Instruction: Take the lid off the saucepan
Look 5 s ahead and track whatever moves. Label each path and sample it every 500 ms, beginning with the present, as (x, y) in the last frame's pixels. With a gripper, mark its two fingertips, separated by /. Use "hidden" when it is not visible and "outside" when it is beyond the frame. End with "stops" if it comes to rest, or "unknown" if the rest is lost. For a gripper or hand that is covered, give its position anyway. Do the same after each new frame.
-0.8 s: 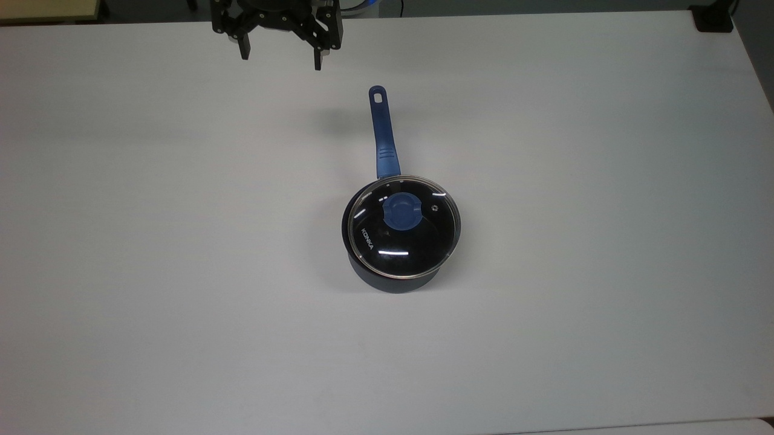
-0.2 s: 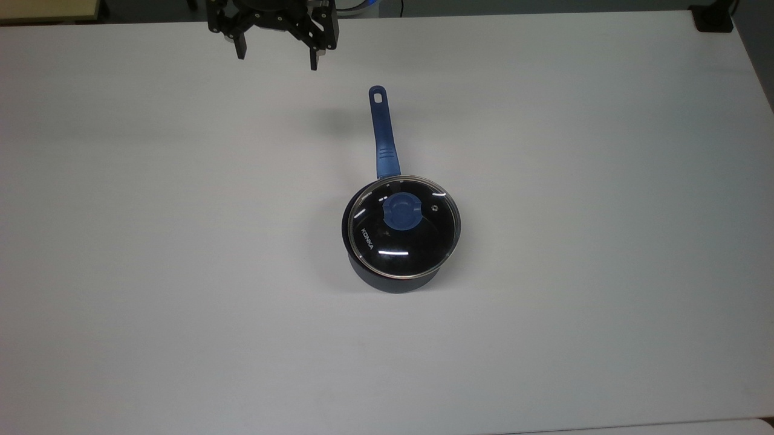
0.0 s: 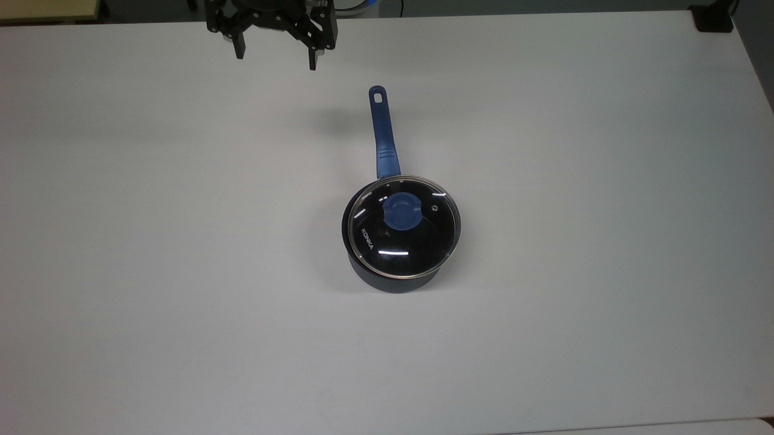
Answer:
glass lid with blue knob: (404, 225) (404, 225) (404, 225) (404, 225) (403, 225) (403, 226) (407, 227) (359, 213) (274, 188) (242, 205) (239, 214)
gripper: (244, 53)/(310, 63) (278, 79)/(346, 84) (341, 139)/(406, 138) (358, 185)/(420, 183) (362, 206)/(418, 205) (374, 215)/(427, 215) (389, 217)/(426, 216) (363, 199)/(402, 198) (245, 174)/(283, 175) (215, 192)/(250, 194) (204, 199)/(257, 202)

